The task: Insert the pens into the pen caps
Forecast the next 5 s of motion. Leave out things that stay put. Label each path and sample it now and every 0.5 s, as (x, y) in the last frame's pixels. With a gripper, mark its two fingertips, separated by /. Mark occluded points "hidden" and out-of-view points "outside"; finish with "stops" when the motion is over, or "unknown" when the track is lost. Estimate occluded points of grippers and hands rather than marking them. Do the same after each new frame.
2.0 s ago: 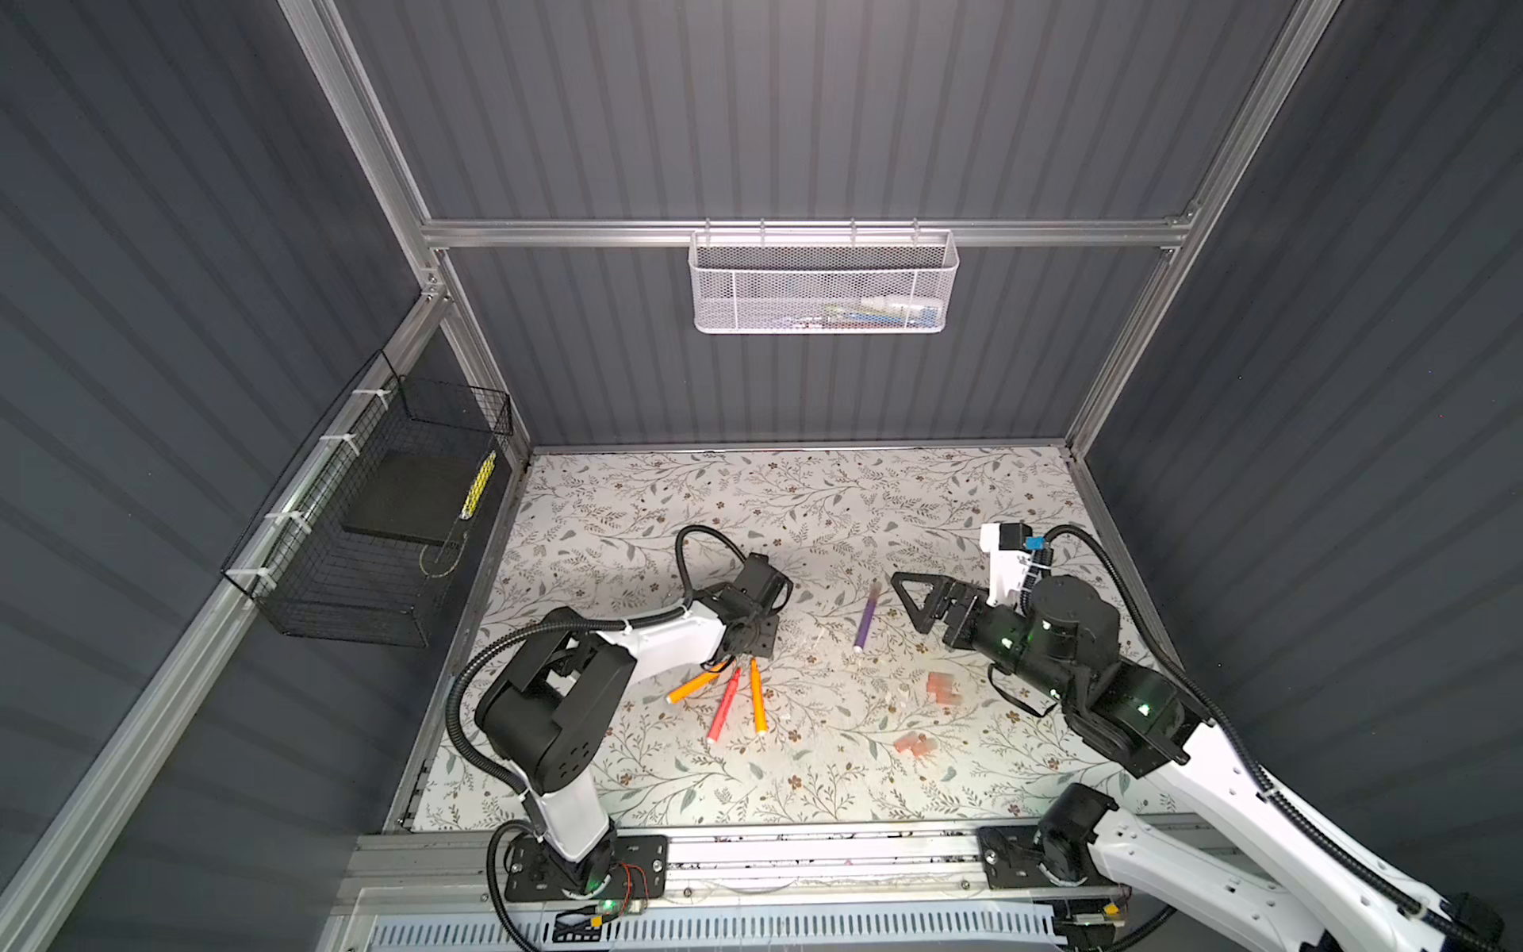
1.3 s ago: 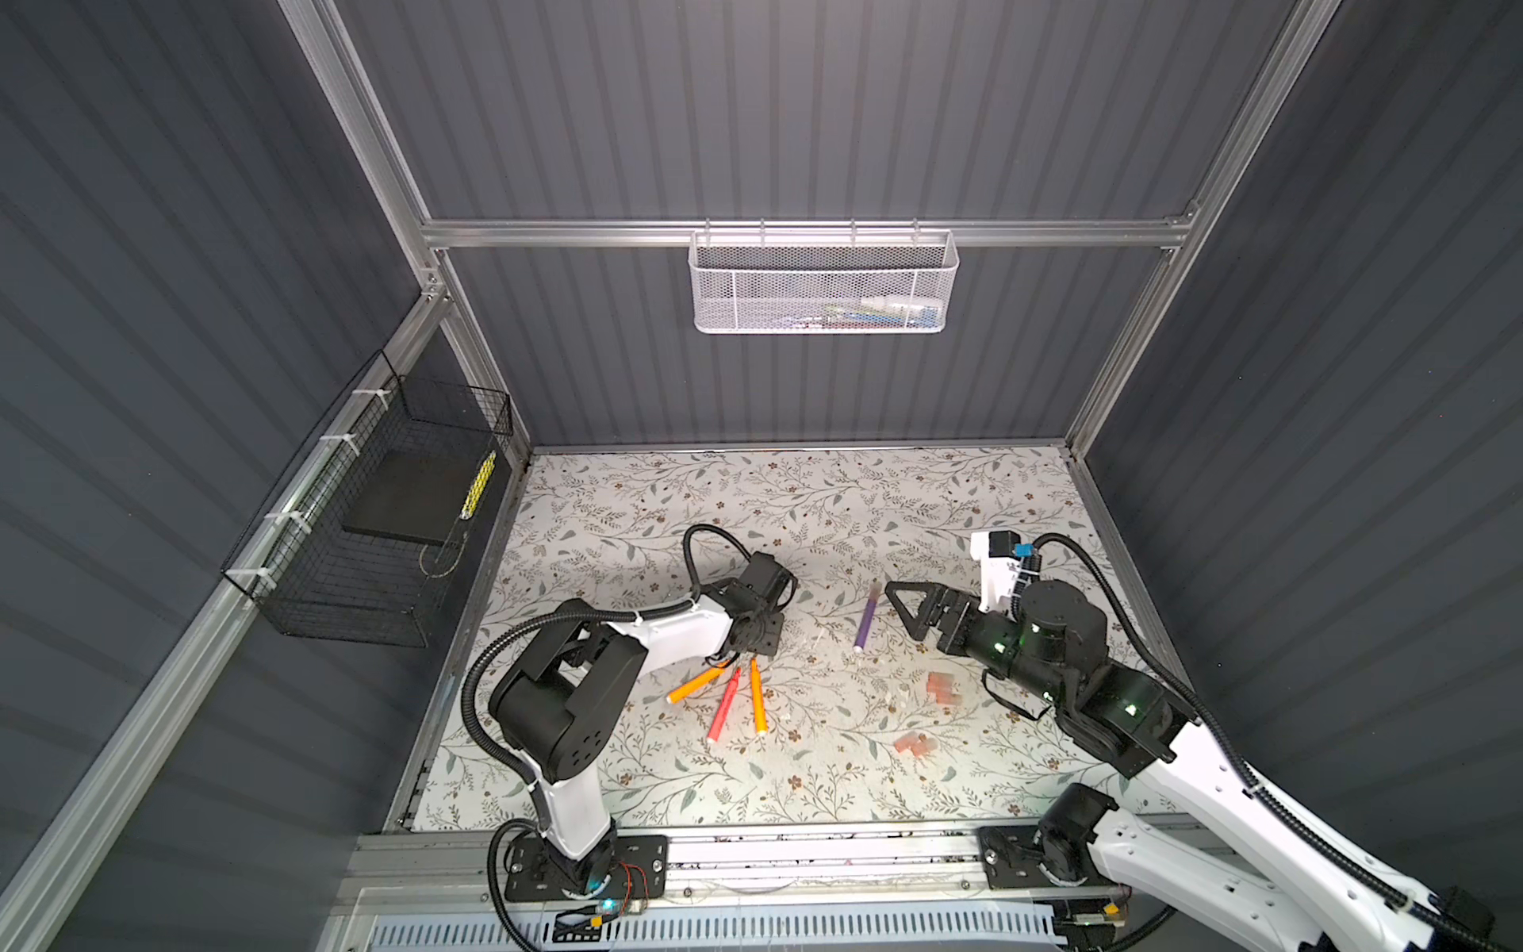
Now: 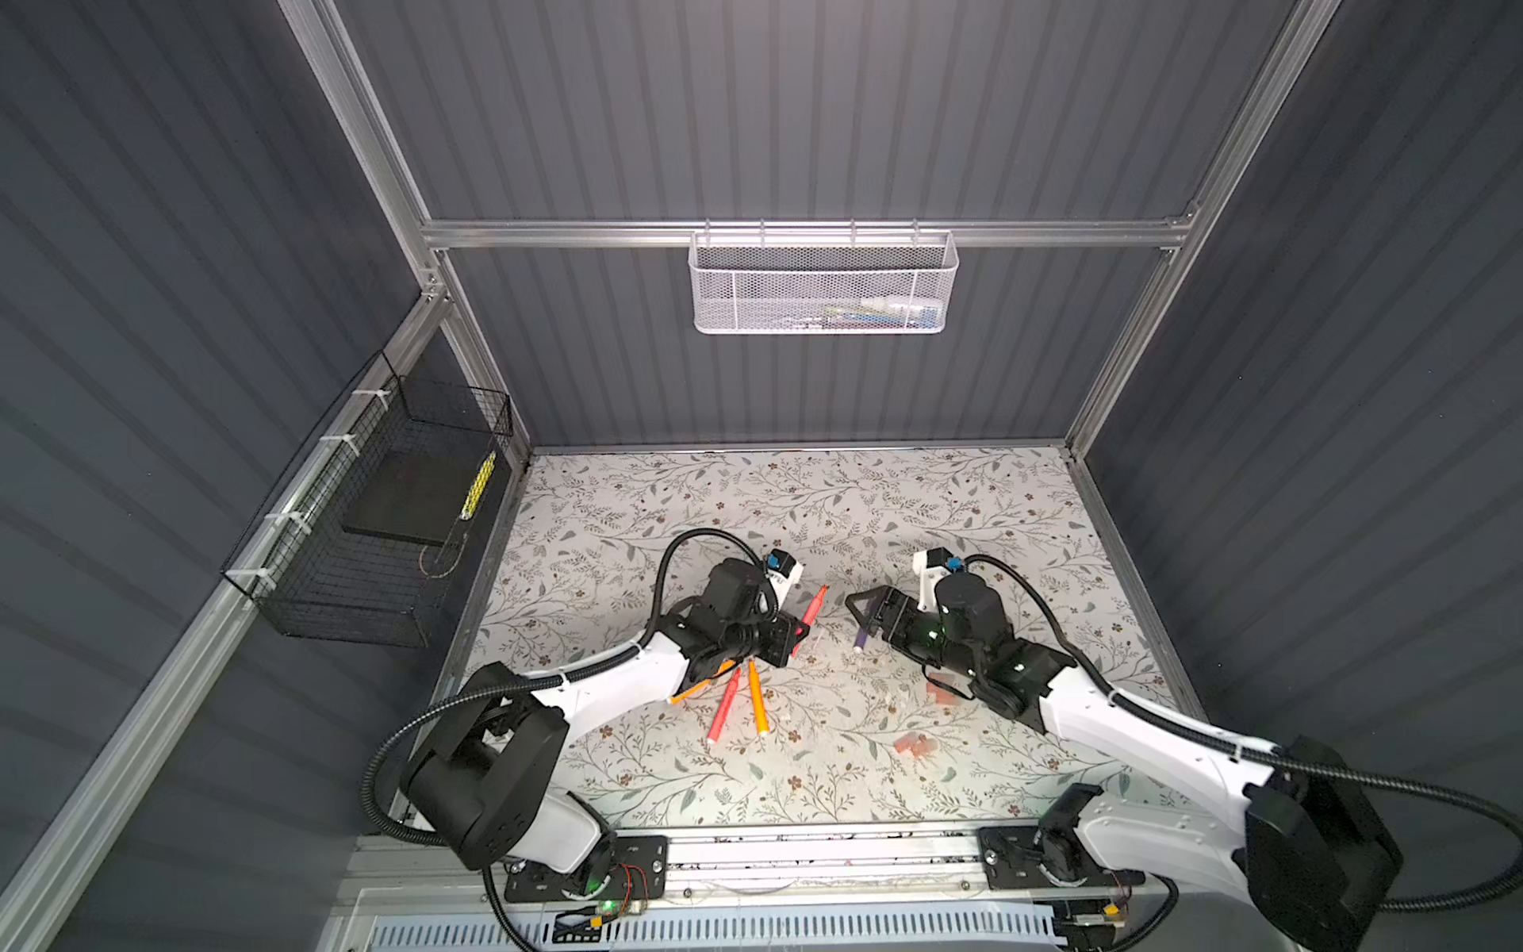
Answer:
pink pen: (811, 614) (826, 645) (828, 639) (830, 633) (823, 626) (792, 608) (779, 599) stops
robot's left gripper: (801, 628)/(807, 631) (827, 639)/(832, 643) (825, 639)/(830, 643) (822, 640)/(833, 649) (825, 642)/(831, 647) (781, 618)/(789, 621) (767, 607)/(775, 610) stops
robot's right gripper: (849, 598)/(878, 615) (827, 600)/(844, 611) (827, 603)/(832, 607) (824, 604)/(827, 607) (820, 604)/(824, 607) (856, 615)/(880, 627) (898, 691)/(926, 698) (911, 717)/(938, 724) (908, 732)/(932, 738) (913, 744)/(936, 751) (900, 734)/(928, 744)

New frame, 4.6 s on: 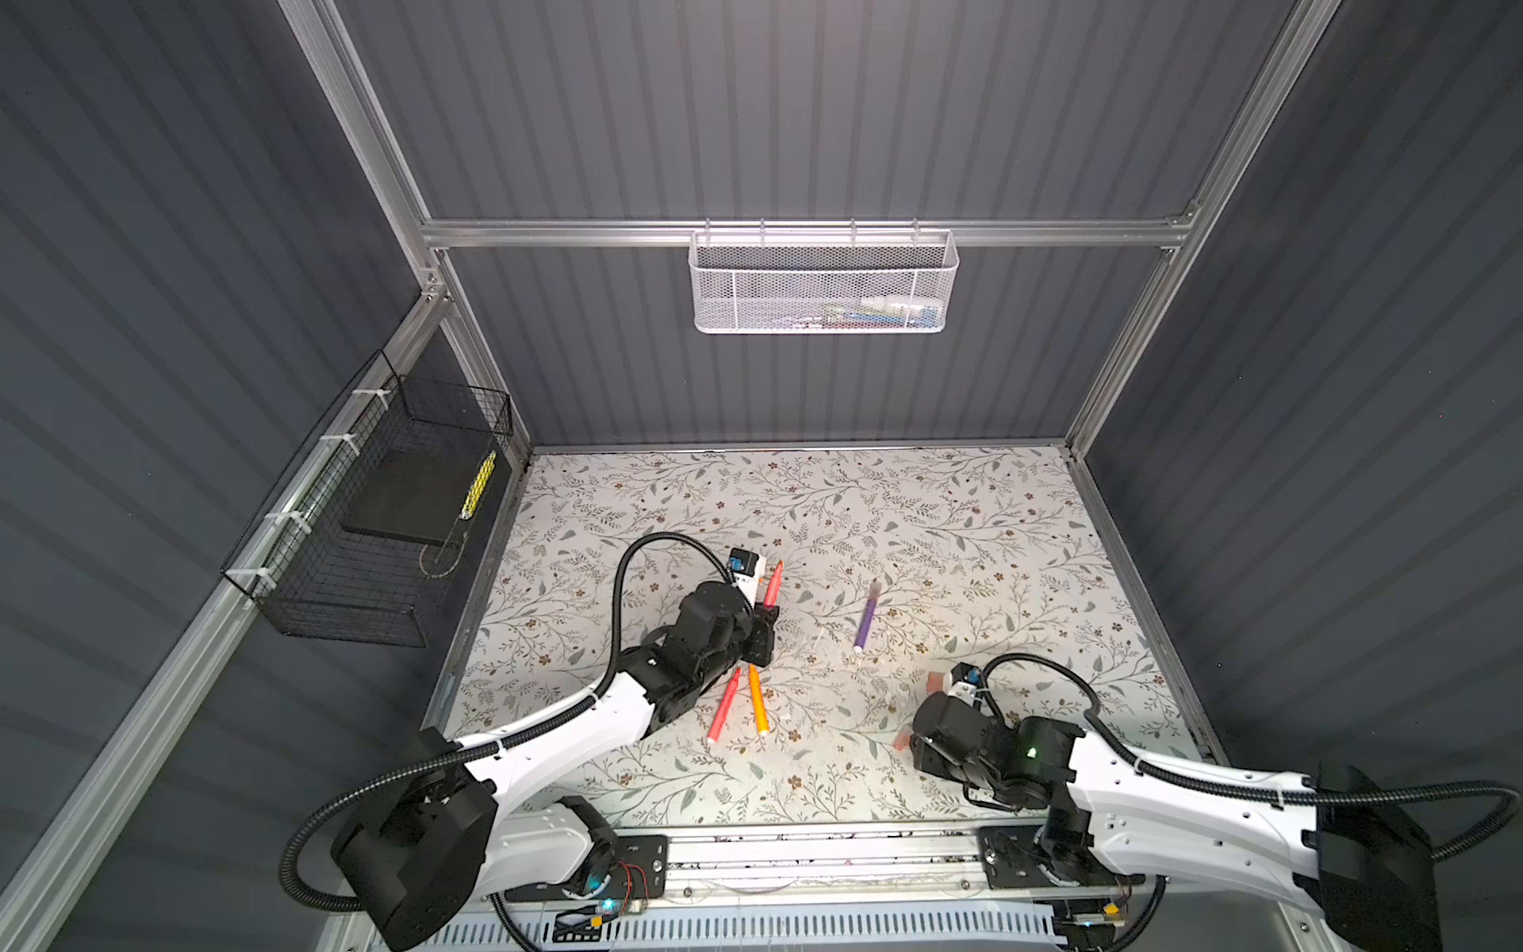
pink pen: (771, 593) (772, 593) (773, 593) (773, 595) (774, 595) (776, 594) (776, 593) (776, 594) (781, 596) (798, 616) (850, 654)
robot's left gripper: (769, 609)/(777, 611) (770, 609)/(777, 612) (771, 610)/(778, 612) (771, 610)/(778, 612) (772, 611)/(779, 613) (773, 610)/(781, 613) (773, 610)/(781, 613) (774, 610)/(782, 613) (776, 612)/(784, 615) (788, 616)/(795, 617) (868, 678)/(873, 681)
robot's right gripper: (908, 741)/(932, 748) (900, 734)/(929, 743) (916, 753)/(933, 756) (926, 749)/(946, 754) (928, 731)/(948, 736) (924, 712)/(948, 720) (913, 724)/(937, 730) (909, 724)/(926, 728) (911, 721)/(920, 723) (926, 622)/(933, 625) (903, 585)/(908, 587)

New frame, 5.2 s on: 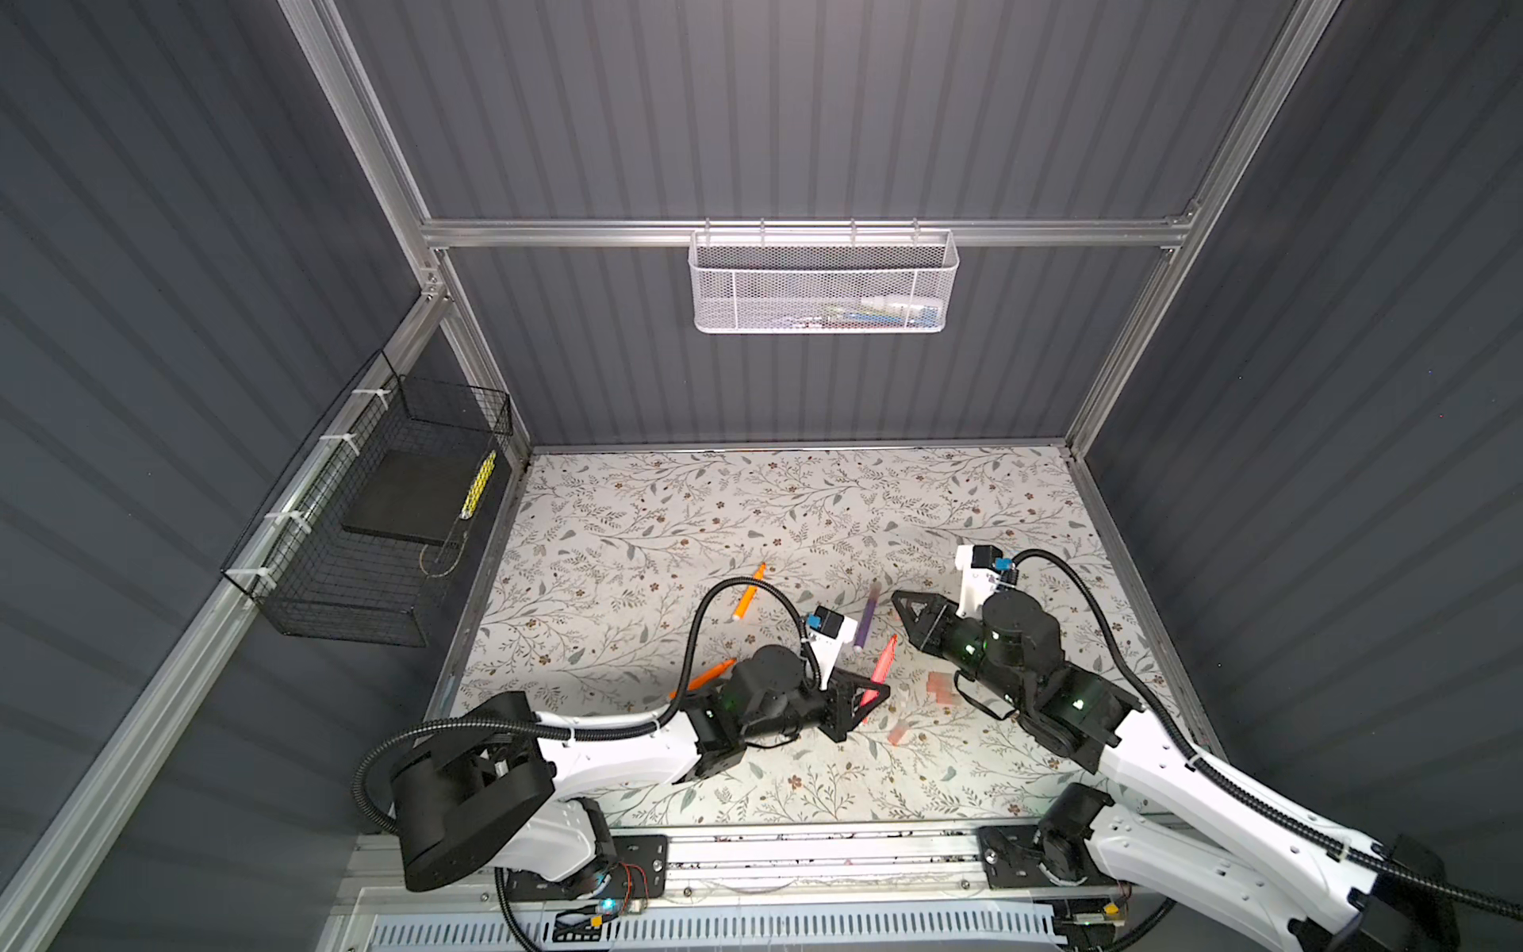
pink pen: (878, 671) (869, 659) (872, 659) (873, 655) (872, 645) (865, 636) (858, 629) (849, 633) (847, 640) (859, 650) (862, 642)
robot's left gripper: (881, 686)/(887, 690) (874, 675)/(880, 678) (876, 675)/(882, 679) (877, 675)/(883, 679) (880, 663)/(886, 666) (880, 644)/(886, 646) (855, 635)/(863, 638) (852, 624)/(860, 627) (857, 663)/(863, 667) (869, 671)/(875, 676) (861, 654)/(867, 659)
robot's right gripper: (896, 594)/(901, 596) (888, 595)/(893, 598) (887, 595)/(891, 597) (885, 595)/(889, 597) (881, 592)/(885, 594) (881, 581)/(885, 584) (862, 580)/(867, 582) (861, 595)/(879, 600) (874, 596)/(894, 601) (856, 596)/(867, 598) (857, 587)/(861, 588)

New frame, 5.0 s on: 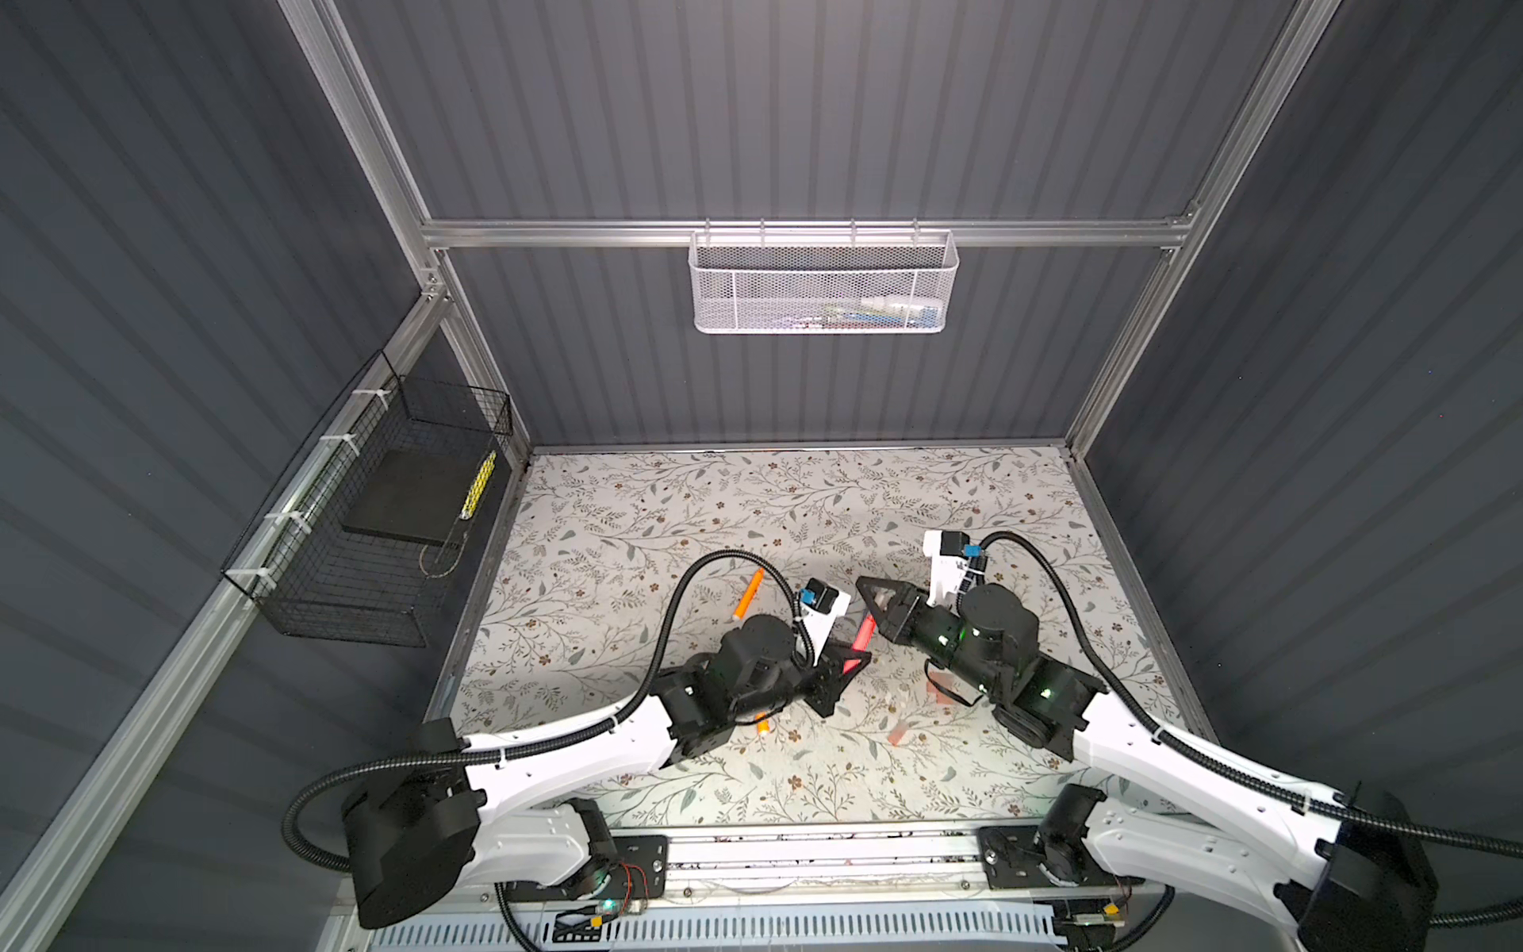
pink pen: (861, 640) (845, 621) (828, 612) (817, 608) (782, 589) (787, 618) (814, 626) (840, 621) (854, 624) stops
translucent pink pen cap: hidden hidden hidden (828, 583) (788, 562) (791, 590) hidden hidden (861, 597) stops
robot's left gripper: (860, 650)/(867, 655) (845, 625)/(852, 630) (828, 616)/(834, 622) (813, 631)/(820, 637) (770, 614)/(778, 617) (768, 651)/(776, 652) (807, 642)/(815, 643) (837, 624)/(845, 625) (819, 603)/(850, 608) (688, 577)/(723, 576) (709, 615)/(738, 616)
robot's right gripper: (857, 583)/(861, 584) (843, 559)/(848, 560) (829, 554)/(833, 555) (821, 574)/(826, 576) (854, 603)/(889, 613) (943, 596)/(965, 614) (925, 598)/(949, 616) (924, 597)/(946, 613) (925, 598)/(948, 613) (923, 598)/(949, 613) (909, 594)/(939, 611)

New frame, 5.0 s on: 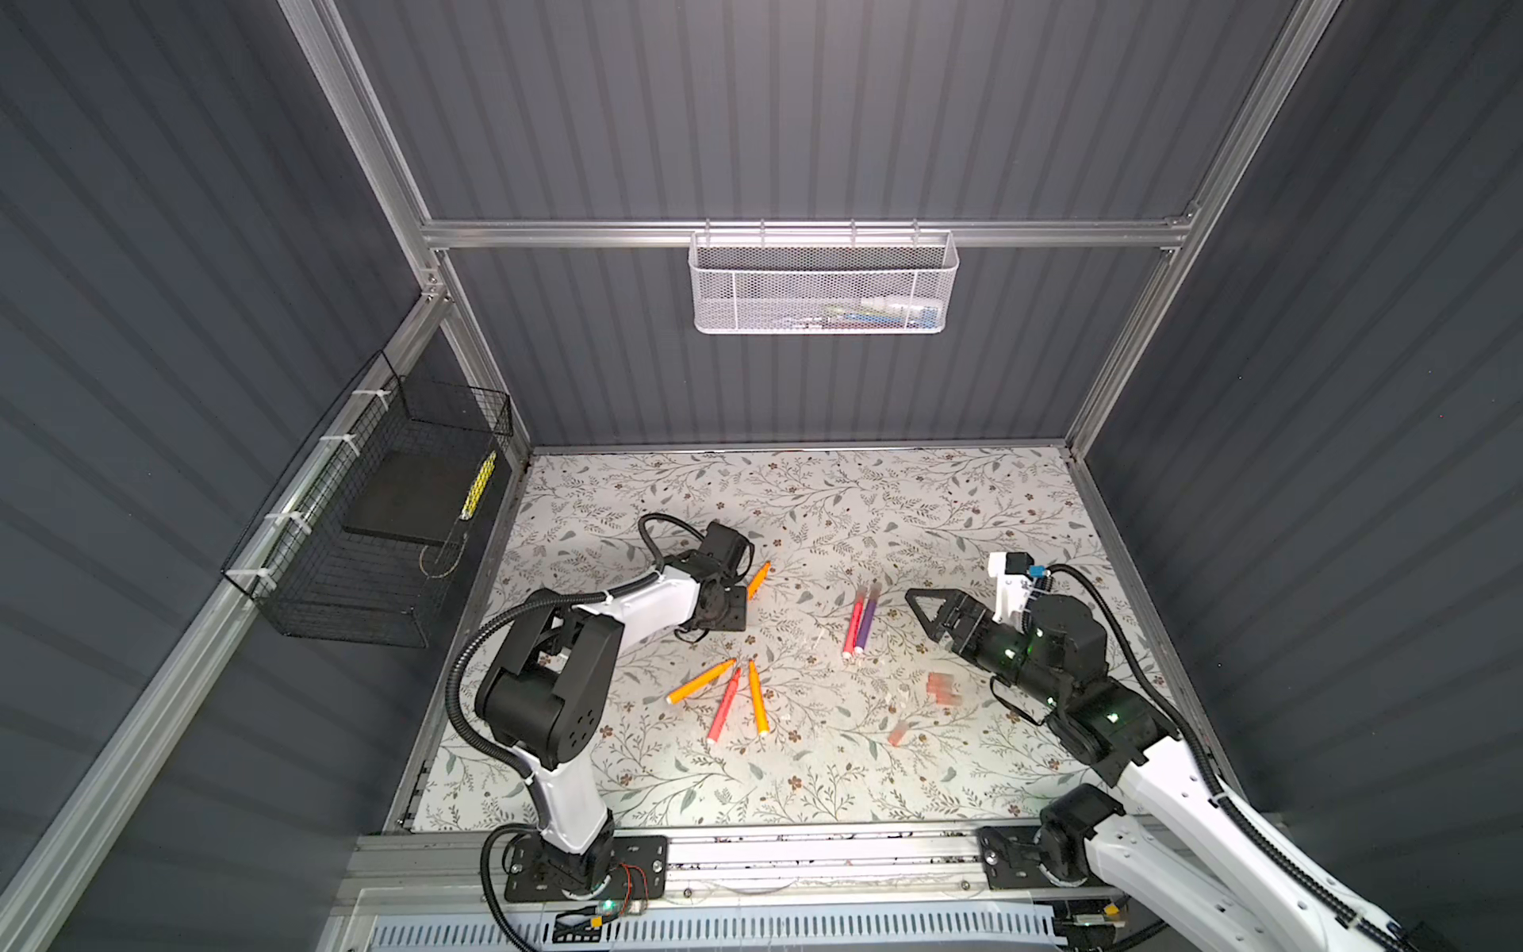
orange pen: (752, 590) (752, 590) (752, 585) hidden hidden (807, 578) (842, 602) (854, 616) (852, 614) (845, 614) (784, 585)
robot's left gripper: (708, 616)/(737, 617) (722, 608)/(753, 611) (733, 600)/(754, 602) (738, 600)/(746, 601) (744, 610)/(751, 612) (794, 602)/(801, 606) (825, 622)/(831, 627) (839, 634)/(845, 639) (835, 630)/(850, 645) (837, 633)/(842, 638) (765, 591)/(772, 593)
robot's right gripper: (909, 594)/(939, 611) (906, 590)/(934, 606) (903, 589)/(930, 605) (899, 587)/(927, 605) (893, 585)/(919, 604) (859, 593)/(882, 608) (841, 593)/(857, 603) (841, 596)/(846, 599) (835, 600)/(839, 602) (826, 600)/(832, 603) (884, 595)/(909, 609)

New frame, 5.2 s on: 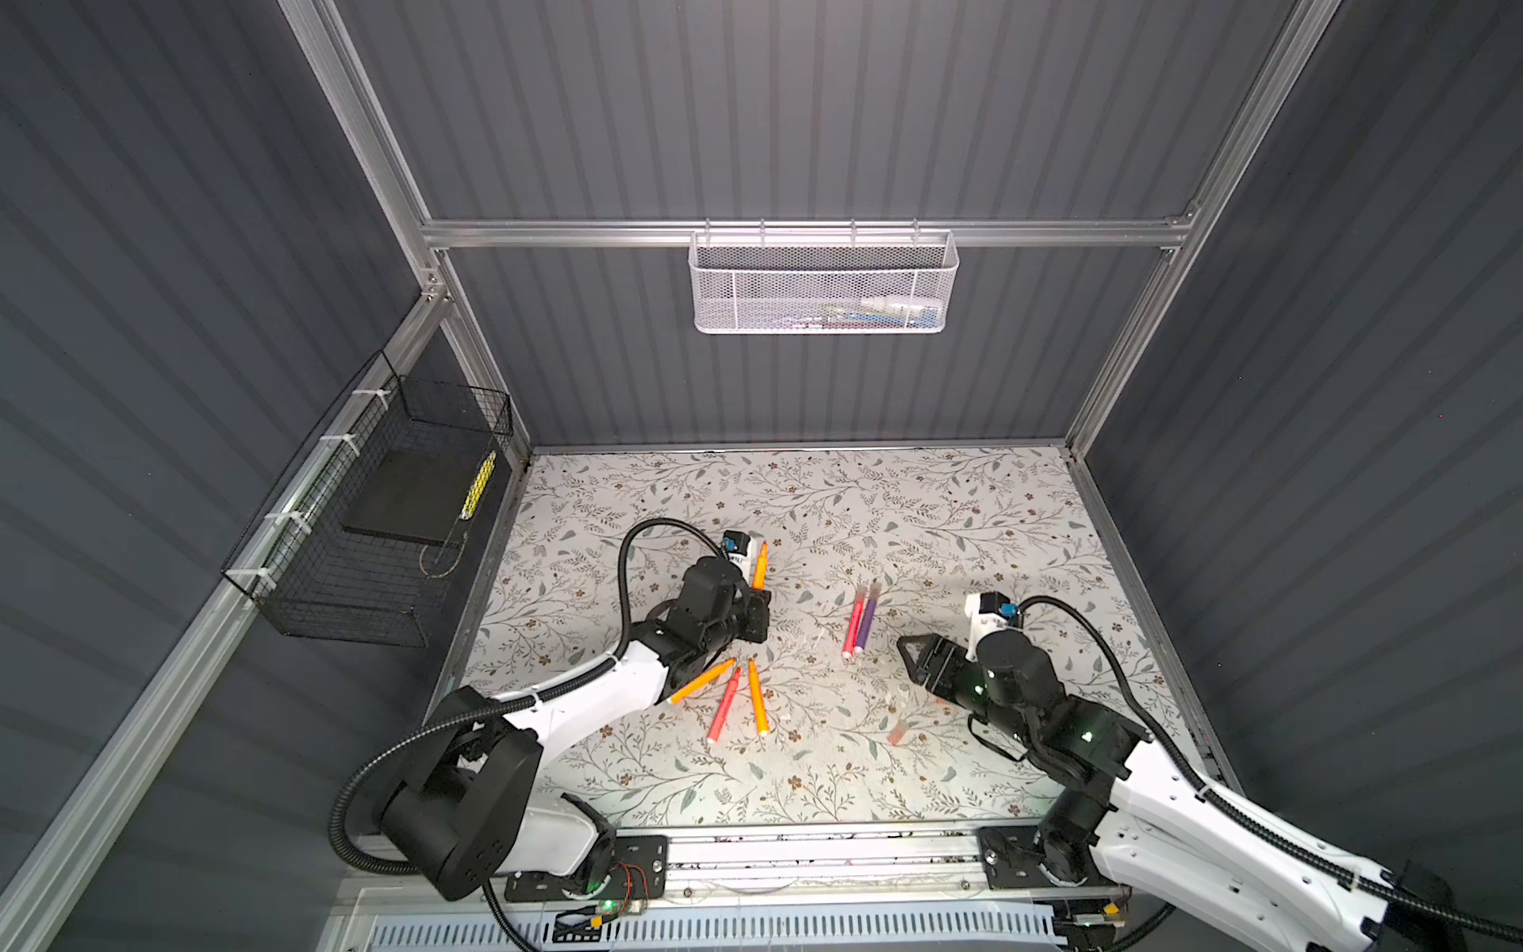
orange pen: (759, 574) (754, 564) (756, 565) (757, 566) (758, 566) (776, 570) (803, 583) (836, 608) stops
translucent orange pen cap: (897, 735) (897, 735) hidden hidden hidden hidden hidden hidden hidden (858, 564) (855, 564)
robot's left gripper: (760, 594)/(767, 595) (755, 584)/(763, 585) (757, 585)/(764, 586) (760, 587)/(768, 588) (761, 588)/(769, 589) (767, 587)/(774, 589) (826, 619)/(832, 623) (839, 632)/(844, 638) stops
robot's right gripper: (899, 637)/(927, 651) (905, 714)/(934, 722) (884, 725)/(911, 730) (895, 730)/(912, 732) (891, 722)/(906, 724) (898, 716)/(905, 718) (922, 619)/(927, 622) (906, 571)/(910, 573) (867, 557)/(871, 559) (861, 552)/(865, 554) (861, 544)/(865, 546)

